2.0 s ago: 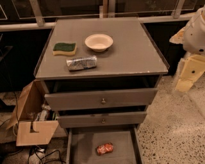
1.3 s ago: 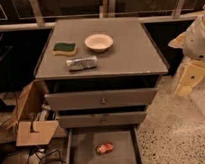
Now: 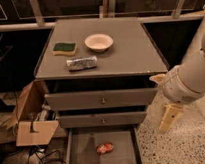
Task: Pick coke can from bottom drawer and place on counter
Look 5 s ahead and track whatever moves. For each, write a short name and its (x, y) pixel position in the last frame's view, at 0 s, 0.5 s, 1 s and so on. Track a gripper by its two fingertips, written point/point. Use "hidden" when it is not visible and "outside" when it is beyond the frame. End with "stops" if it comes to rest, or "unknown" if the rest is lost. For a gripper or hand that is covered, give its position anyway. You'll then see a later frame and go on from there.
robot gripper: (150, 78)/(160, 133) (145, 88)/(153, 141) (136, 104)/(141, 154) (135, 105)/(140, 154) (130, 107)/(135, 155) (128, 109)/(134, 156) (124, 113)/(129, 158) (120, 117)/(124, 158) (119, 120)/(122, 159) (121, 125)/(124, 162) (123, 128)/(125, 163)

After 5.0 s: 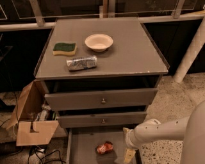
robot gripper: (123, 128)/(125, 163) (120, 129)/(122, 163) (117, 130)/(118, 163) (113, 132)/(115, 163) (111, 133)/(113, 163) (110, 132)/(112, 162) (109, 132)/(111, 160) (107, 134)/(109, 161) (106, 136)/(108, 162) (105, 137)/(107, 162) (105, 139)/(106, 161)

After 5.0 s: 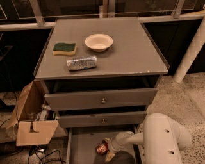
red coke can: (105, 149) (103, 149) (104, 149) (106, 150) (110, 151) (114, 151) (116, 149) (119, 145) (121, 144) (124, 141) (128, 137)
robot gripper: (105, 139)/(106, 161) (105, 142)/(105, 156) (105, 143)/(105, 156) (107, 144)/(107, 157) (111, 145)/(110, 158) (116, 146)/(114, 159) (118, 143)/(116, 156) (122, 139)/(118, 153) (124, 138)/(120, 152) (127, 135)/(123, 149) (132, 132)/(128, 146)

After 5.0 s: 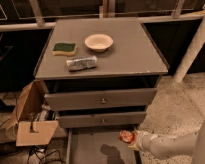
red coke can: (128, 137) (129, 134) (130, 131) (130, 129) (129, 127) (130, 123) (129, 120) (132, 114) (135, 109) (137, 105) (143, 95)
robot gripper: (132, 132)/(128, 146) (133, 129)/(129, 143) (134, 126)/(130, 140) (134, 123)/(130, 138) (134, 122)/(129, 136) (134, 117)/(130, 133) (133, 114)/(129, 129) (135, 107)/(131, 123) (139, 102)/(135, 119) (141, 99)/(136, 115) (148, 88)/(142, 106)

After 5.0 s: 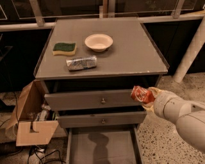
red coke can: (143, 95) (144, 92) (147, 85) (150, 73) (146, 65) (142, 59) (138, 52) (136, 48) (133, 47) stops
robot gripper: (148, 88)/(142, 106) (149, 86)/(143, 103) (152, 79)/(145, 97) (156, 66)/(148, 84) (152, 58)/(144, 76) (148, 51)/(141, 70) (144, 44)/(137, 63) (141, 39)/(135, 58) (136, 39)/(133, 57) (136, 39)/(134, 56) (135, 39)/(135, 56)

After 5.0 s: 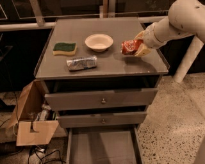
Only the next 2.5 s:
red coke can: (133, 47) (134, 50) (134, 52) stops
robot gripper: (135, 39)/(135, 56) (136, 41)/(135, 58) (136, 43)/(136, 59) stops

